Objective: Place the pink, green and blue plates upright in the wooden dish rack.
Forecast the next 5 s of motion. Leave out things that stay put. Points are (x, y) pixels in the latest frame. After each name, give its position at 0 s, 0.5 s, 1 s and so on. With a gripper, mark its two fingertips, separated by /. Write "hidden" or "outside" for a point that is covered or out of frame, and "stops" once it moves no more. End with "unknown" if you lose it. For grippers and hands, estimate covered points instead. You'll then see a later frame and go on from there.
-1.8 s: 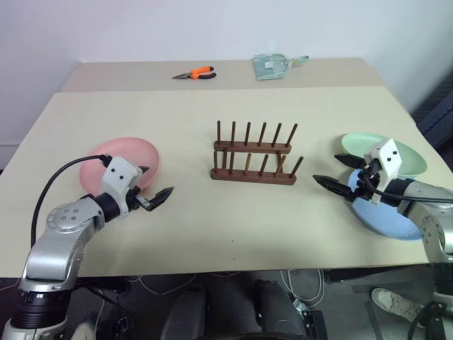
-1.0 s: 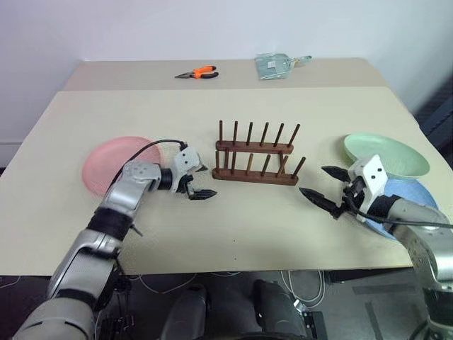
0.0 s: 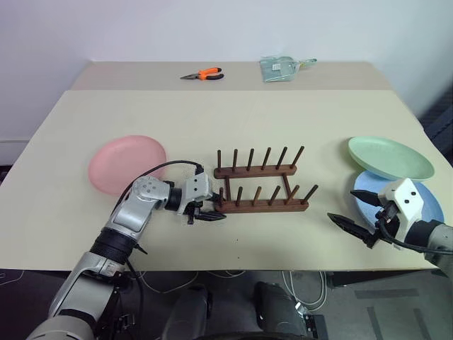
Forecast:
wooden dish rack: (263, 183) (259, 183) (261, 163) (252, 152) stops
pink plate: (127, 166) (124, 167) (127, 167) (120, 169) (120, 169) (167, 139) (214, 109) (245, 85) (295, 76) (308, 86) (298, 115)
green plate: (391, 158) (386, 156) (388, 158) (382, 154) stops
blue plate: (399, 206) (395, 203) (396, 205) (391, 202) stops
left gripper: (222, 198)/(227, 217) (206, 224)/(207, 227) (231, 190)/(234, 193) (211, 178)/(218, 185) (10, 149)/(76, 149) (80, 121)/(124, 121) (151, 93)/(173, 92) (205, 69)/(209, 68) (217, 128)/(230, 146) (230, 160)/(246, 187) (238, 171)/(254, 198)
right gripper: (350, 192)/(327, 214) (308, 221)/(307, 225) (294, 186)/(291, 189) (294, 174)/(282, 186) (289, 166)/(271, 190) (272, 155)/(259, 168) (255, 144)/(247, 145) (236, 137)/(235, 130) (294, 87)/(291, 84) (311, 77)/(306, 75) (306, 87)/(301, 86)

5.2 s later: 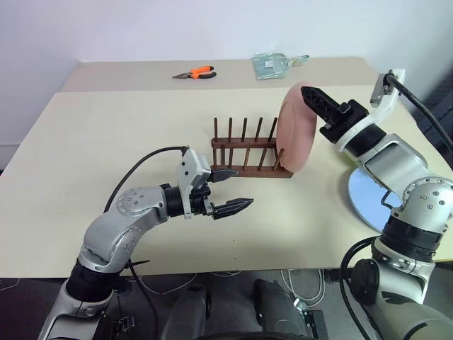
pink plate: (297, 127) (292, 127) (295, 127) (292, 127) (295, 127) (296, 129) (297, 130) (299, 131) (303, 134) (306, 135) (313, 139)
green plate: (384, 154) (382, 153) (386, 154) (402, 50) (288, 58) (276, 88) (276, 101) (285, 102) (279, 129) (278, 132) (275, 129)
left gripper: (238, 172)/(254, 200) (241, 177)/(256, 206) (243, 178)/(258, 207) (235, 174)/(250, 202) (188, 157)/(206, 179) (189, 157)/(208, 179) (194, 159)/(212, 181) (196, 161)/(214, 183) (198, 163)/(216, 185) stops
right gripper: (306, 88)/(301, 87) (378, 147)/(359, 164) (376, 170)/(370, 179) (398, 66)/(392, 68) (295, 50)/(290, 50) (281, 77)/(276, 77) (279, 87)/(274, 88) (289, 76)/(283, 78) (281, 74)/(271, 77) (278, 85)/(268, 87) (277, 101)/(272, 103)

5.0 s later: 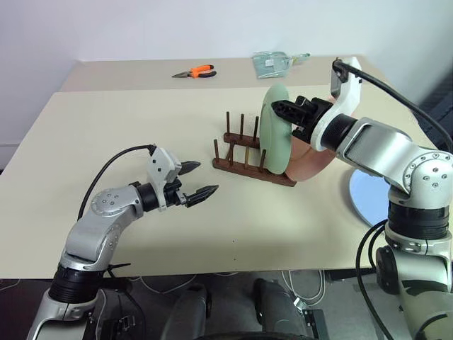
pink plate: (314, 139) (319, 141) (317, 141) (316, 141) (316, 141) (319, 141) (326, 144) (326, 144) (323, 143) (320, 142) (314, 140)
green plate: (275, 129) (282, 102) (278, 84) (283, 94) (273, 116) (268, 114) (271, 128) (271, 128) (268, 128) (265, 127) (260, 126)
blue plate: (394, 201) (396, 202) (394, 202) (394, 201) (394, 201) (396, 202) (402, 208) (402, 207) (410, 114) (422, 0) (248, 54)
left gripper: (201, 164)/(219, 186) (200, 166)/(218, 188) (202, 164)/(219, 187) (203, 164)/(219, 187) (203, 164)/(220, 186) (186, 159)/(207, 179) (200, 167)/(217, 191) (233, 182)/(246, 213) (223, 178)/(237, 208) (210, 173)/(224, 200) (178, 158)/(196, 181)
right gripper: (277, 102)/(272, 104) (287, 71)/(281, 72) (296, 38)/(290, 39) (303, 48)/(297, 50) (291, 71)/(285, 73) (322, 25)/(306, 26) (408, 135)/(377, 150) (360, 205)/(341, 212) outside outside (274, 1)/(268, 2)

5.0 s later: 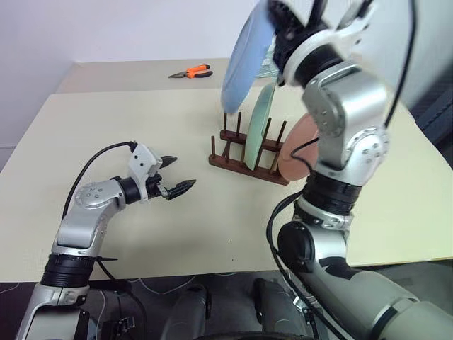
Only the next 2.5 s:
blue plate: (248, 54) (236, 93) (229, 108) (226, 119) (231, 119) (235, 119)
left gripper: (178, 158)/(196, 181) (177, 160)/(196, 182) (183, 162)/(201, 184) (193, 166)/(210, 190) (203, 171)/(219, 197) (212, 177)/(228, 205)
right gripper: (274, 1)/(268, 2) (247, 48)/(241, 50) (257, 34)/(243, 34) (283, 21)/(262, 21) (311, 72)/(298, 74) (338, 124)/(333, 127)

